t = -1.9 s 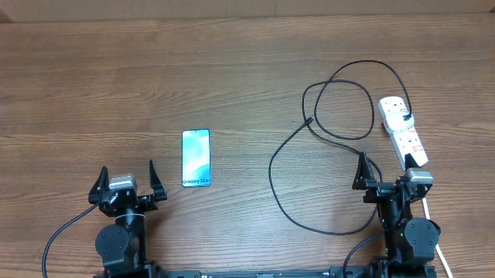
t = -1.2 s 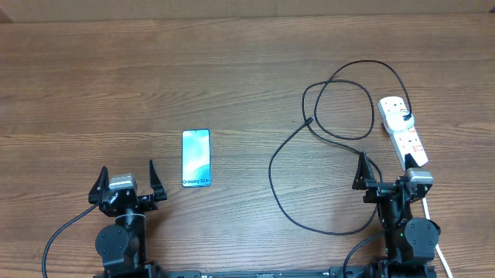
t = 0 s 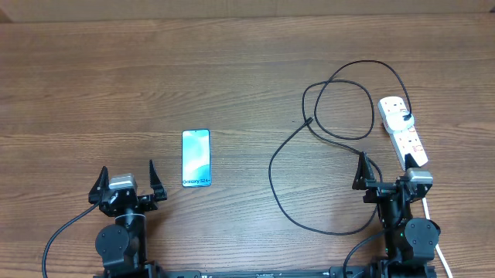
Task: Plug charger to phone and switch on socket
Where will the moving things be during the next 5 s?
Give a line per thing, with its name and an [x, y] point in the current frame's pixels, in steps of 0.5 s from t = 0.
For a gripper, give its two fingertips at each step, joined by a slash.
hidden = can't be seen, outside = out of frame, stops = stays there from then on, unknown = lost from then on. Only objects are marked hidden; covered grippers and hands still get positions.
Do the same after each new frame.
robot's left gripper: [107, 169]/[150, 162] [107, 169]/[150, 162] [107, 169]/[150, 162] [110, 159]/[155, 157] [128, 153]/[173, 162] [133, 118]/[175, 127] [176, 114]/[210, 120] [169, 127]/[205, 125] [164, 135]/[204, 129] [165, 137]/[205, 129] [173, 146]/[211, 142]

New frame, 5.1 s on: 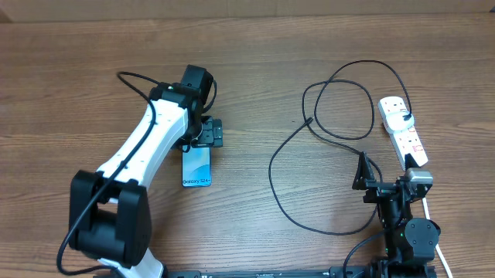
Samsung smartphone with blue screen: [196, 158] [196, 158] [196, 158] [196, 158] [196, 158] [196, 158] [196, 158] [197, 158] [202, 158] [222, 156] [243, 154]
robot's left gripper: [176, 145]/[213, 143] [178, 148]/[214, 147] [176, 148]/[212, 147] [177, 159]/[212, 156] [178, 163]/[212, 160] [179, 160]/[213, 157] [182, 163]/[213, 160] [184, 163]/[211, 161] [190, 163]/[216, 160] [210, 164]/[233, 159] [235, 162]/[255, 153]

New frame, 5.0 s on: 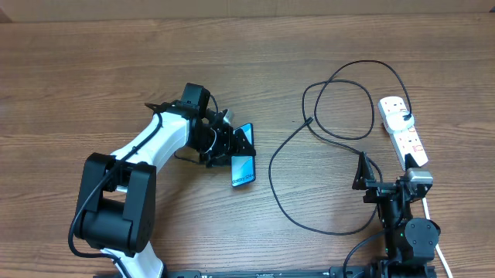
Samsung smartphone with blue screen: [243, 154] [258, 144] [256, 131] [254, 129] [255, 129] [255, 128] [254, 123] [250, 119] [244, 120] [228, 124] [226, 124]
robot's left gripper: [235, 162]/[255, 153] [254, 153]/[266, 140] [252, 139]/[259, 120] [251, 139]/[258, 117] [252, 140]/[258, 116] [252, 140]/[258, 116] [251, 133]/[258, 112] [246, 126]/[256, 110] [239, 127]/[252, 114] [217, 132]/[237, 122] [217, 134]/[236, 121]
robot's right gripper: [363, 154]/[405, 155] [363, 154]/[405, 155] [364, 154]/[405, 155] [363, 154]/[405, 155] [363, 154]/[405, 155] [363, 154]/[405, 155] [363, 154]/[405, 155] [363, 154]/[405, 155] [363, 154]/[405, 155] [362, 154]/[402, 155] [334, 170]/[335, 171]

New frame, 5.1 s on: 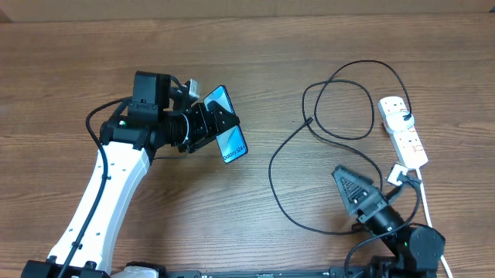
robot's right gripper: [336, 172]/[339, 166] [303, 185]/[314, 175] [256, 170]/[271, 156] [238, 151]/[263, 136] [232, 136]/[256, 125] [228, 131]/[246, 123] [233, 131]/[238, 128] stops

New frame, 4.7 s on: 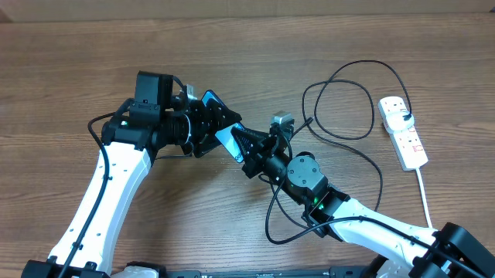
Samsung smartphone with blue screen: [227, 126] [227, 126] [227, 127] [228, 129] [231, 138] [237, 156] [253, 129] [255, 114] [251, 115] [251, 113] [235, 118]
robot's left gripper: [223, 138]/[238, 119] [222, 139]/[238, 118] [221, 139]/[238, 117] [215, 136]/[238, 110] [173, 111]/[195, 96] [203, 111]/[215, 112] [201, 117]/[214, 104] [229, 114]/[245, 96] [238, 104]/[244, 93] [248, 99]/[249, 98] [231, 103]/[232, 102]
robot's right gripper: [236, 130]/[236, 130] [236, 130]/[236, 130] [236, 130]/[236, 130] [238, 131]/[238, 131] [248, 134]/[248, 134] [253, 157]/[253, 157] [268, 124]/[268, 124] [266, 117]/[266, 117] [263, 120]/[263, 120] [263, 119]/[263, 119] [268, 123]/[273, 142]

